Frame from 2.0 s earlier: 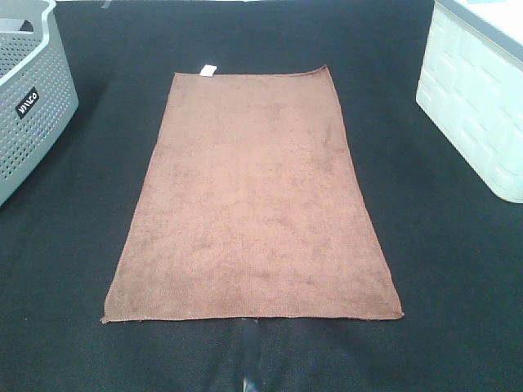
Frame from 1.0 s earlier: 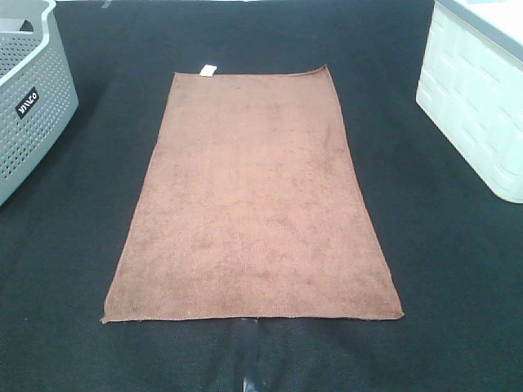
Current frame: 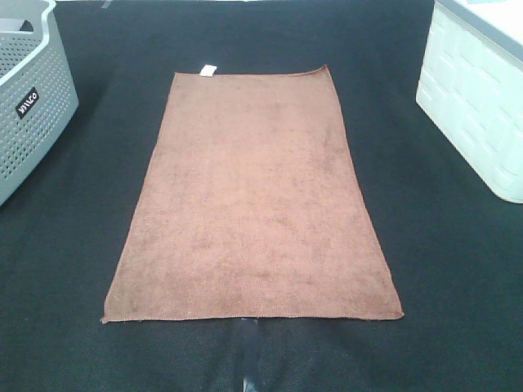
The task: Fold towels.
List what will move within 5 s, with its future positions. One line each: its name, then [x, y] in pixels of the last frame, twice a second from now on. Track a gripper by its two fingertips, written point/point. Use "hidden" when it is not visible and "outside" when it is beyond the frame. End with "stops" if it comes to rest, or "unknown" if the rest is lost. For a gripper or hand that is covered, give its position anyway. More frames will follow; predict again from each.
left gripper: outside outside outside outside outside outside [63, 210]/[7, 252] [101, 233]/[51, 270] [141, 252]/[98, 285] [164, 258]/[143, 274] [142, 265]/[140, 271]
right gripper: outside outside outside outside outside outside [492, 254]/[516, 278] [433, 261]/[470, 283] [375, 267]/[421, 285] [358, 266]/[379, 275] [371, 269]/[374, 274]

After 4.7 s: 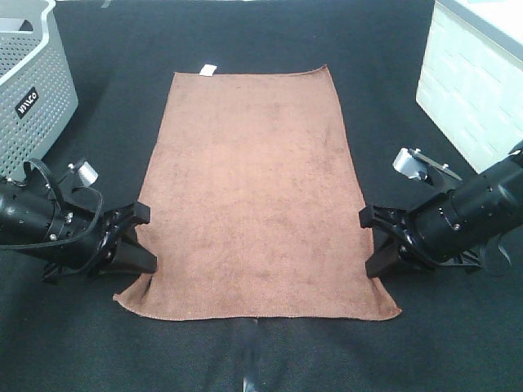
orange-brown towel: [253, 205] [251, 210] [246, 249] [246, 238] [248, 191] [248, 159] [248, 148] [248, 150] stops
left gripper: [155, 263]/[154, 269] [131, 268]/[128, 273] [90, 322]/[87, 330] [97, 278]/[93, 286] [137, 166]/[133, 172] [155, 99]/[152, 103] [162, 82]/[152, 89] [167, 96]/[142, 107] [171, 109]/[132, 126] [164, 125]/[117, 149] [153, 150]/[101, 174]
right gripper: [368, 269]/[371, 274] [374, 269]/[377, 275] [400, 322]/[404, 330] [394, 276]/[398, 284] [366, 163]/[369, 168] [350, 106]/[353, 110] [343, 94]/[353, 99] [340, 105]/[362, 111] [336, 116]/[371, 123] [339, 125]/[380, 133] [341, 157]/[384, 170]

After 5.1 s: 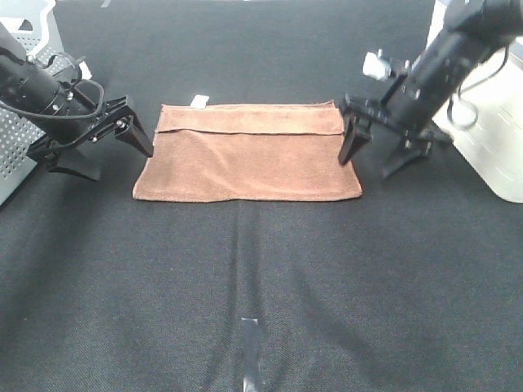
orange-brown towel: [248, 154] [248, 154] [247, 161] [246, 170] [245, 194] [244, 184] [247, 166] stops
left gripper: [152, 154]/[99, 177] [176, 167]/[124, 188] [161, 183]/[128, 197] [144, 200]/[131, 206] [122, 227]/[118, 231] [124, 198]/[120, 203] [148, 150]/[144, 155] [168, 134]/[141, 144] [178, 135]/[130, 150] [174, 145]/[133, 160] [172, 156]/[158, 163]
right gripper: [341, 163]/[384, 176] [338, 176]/[379, 189] [343, 190]/[369, 198] [348, 204]/[358, 208] [361, 233]/[364, 236] [357, 193]/[361, 198] [347, 150]/[350, 153] [333, 141]/[358, 149] [326, 137]/[370, 150] [328, 129]/[376, 141] [328, 127]/[375, 140]

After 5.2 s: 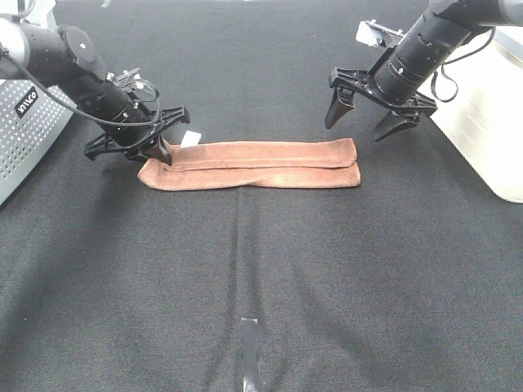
orange-brown towel: [252, 165] [205, 156] [244, 154] [255, 160] [258, 162] [260, 162] [261, 162] [273, 159] [268, 161] stops
left gripper: [172, 160]/[168, 164] [132, 126]/[128, 127] [230, 109]/[225, 112] [293, 107]/[263, 129] [294, 93]/[253, 121] [236, 65]/[197, 94] [179, 37]/[141, 66] [172, 50]/[131, 74] [151, 36]/[104, 49] outside outside
right gripper: [328, 127]/[375, 139] [328, 129]/[376, 141] [328, 124]/[378, 137] [330, 125]/[380, 138] [324, 126]/[372, 141] [283, 129]/[326, 150] [243, 132]/[279, 158] [277, 134]/[316, 154] [303, 110]/[348, 129] [357, 77]/[418, 78] [466, 154]/[515, 155]

